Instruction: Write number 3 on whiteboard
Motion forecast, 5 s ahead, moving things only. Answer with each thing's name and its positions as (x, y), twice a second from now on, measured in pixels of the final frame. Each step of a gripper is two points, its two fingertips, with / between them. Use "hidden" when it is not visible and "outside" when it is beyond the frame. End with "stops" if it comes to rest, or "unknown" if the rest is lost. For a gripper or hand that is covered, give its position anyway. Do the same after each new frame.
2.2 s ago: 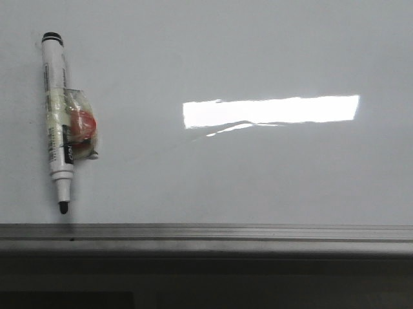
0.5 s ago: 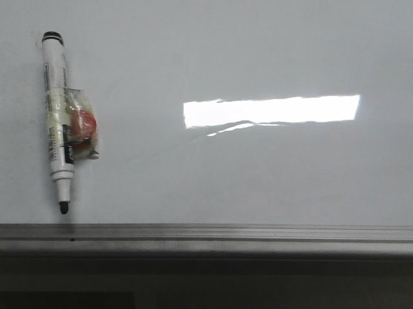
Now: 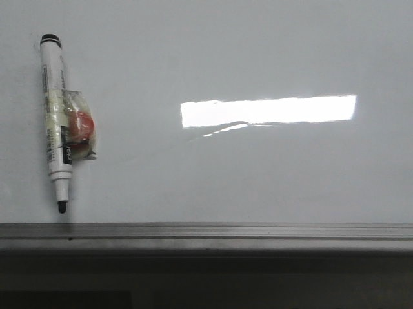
white marker with taped red magnet: (63, 122) (63, 122) (63, 122) (63, 122) (63, 122) (67, 122) (80, 123) (101, 121) (127, 106) (131, 95) (148, 38)
left gripper: outside outside outside outside outside (78, 148)/(53, 147) (84, 161)/(62, 151) (95, 166)/(77, 144) (117, 150)/(101, 118) (110, 150)/(93, 115) (71, 142)/(54, 100)
right gripper: outside outside outside outside outside outside outside outside (124, 62)/(155, 70) (125, 88)/(150, 87) outside

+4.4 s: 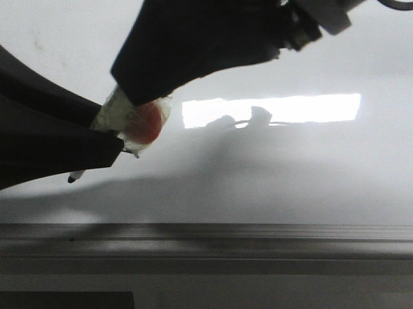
white marker with taped red magnet: (127, 107) (144, 49) (165, 6) (192, 31) (206, 68) (185, 97) (110, 115) (76, 49) (78, 49) (67, 73) (56, 97)
left gripper: (117, 152)/(101, 118) (78, 144)/(62, 103) (47, 138)/(30, 90) (49, 137)/(31, 90) (50, 134)/(31, 87) (59, 128)/(40, 80) (83, 117)/(62, 69) (92, 138)/(52, 82) (88, 124)/(53, 87) (90, 127)/(49, 115) (93, 131)/(46, 144)
right gripper: (125, 88)/(150, 87) outside outside outside (213, 31)/(236, 37) (188, 59)/(216, 63) (105, 76)/(142, 80) (83, 4)/(119, 8) (84, 4)/(121, 8) outside outside

